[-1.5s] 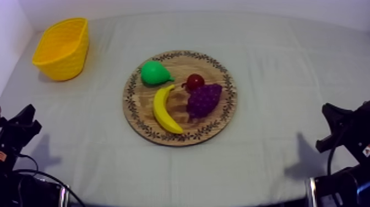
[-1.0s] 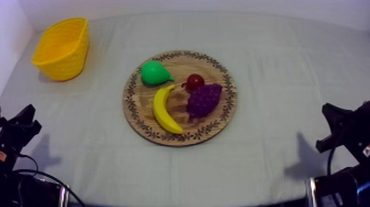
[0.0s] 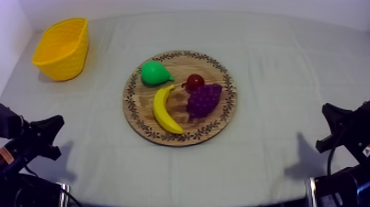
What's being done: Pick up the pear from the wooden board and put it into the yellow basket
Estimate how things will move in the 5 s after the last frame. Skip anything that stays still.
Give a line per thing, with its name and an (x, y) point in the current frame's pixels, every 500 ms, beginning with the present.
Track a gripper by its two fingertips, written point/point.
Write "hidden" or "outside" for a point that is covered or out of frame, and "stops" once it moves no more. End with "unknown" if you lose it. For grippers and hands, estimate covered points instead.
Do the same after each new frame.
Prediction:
robot's left gripper: (62, 119)/(62, 119) (68, 112)/(68, 112) (75, 90)/(75, 90) (95, 54)/(95, 54) (123, 35)/(123, 35) (125, 40)/(125, 40) (126, 35)/(130, 48) (121, 35)/(129, 59) (131, 52)/(140, 79) (144, 64)/(153, 90) (147, 70)/(157, 94)

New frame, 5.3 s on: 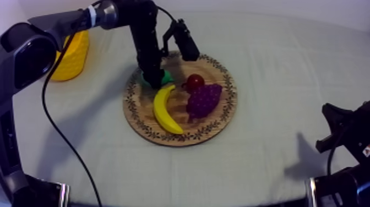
green pear: (155, 76) (155, 71) (146, 39) (120, 12) (70, 10) (36, 17) (35, 24) (55, 33) (64, 53) hidden hidden
robot's left gripper: (149, 73)/(158, 90) (149, 69)/(158, 86) (138, 41)/(149, 59) (113, 14)/(128, 30) (62, 14)/(79, 21) (18, 24)/(36, 22) (27, 32)/(44, 29) (47, 41)/(64, 39) (51, 50)/(71, 48) (45, 48)/(68, 45) (40, 30)/(56, 28)

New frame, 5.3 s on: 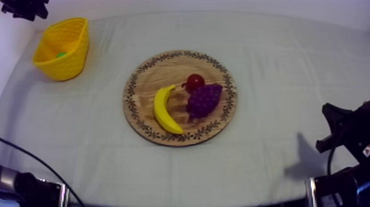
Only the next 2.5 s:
robot's left gripper: (32, 22)/(46, 20) (24, 26)/(32, 25) (11, 48)/(14, 48) (9, 84)/(10, 84) (28, 109)/(28, 109) (32, 115)/(32, 115)

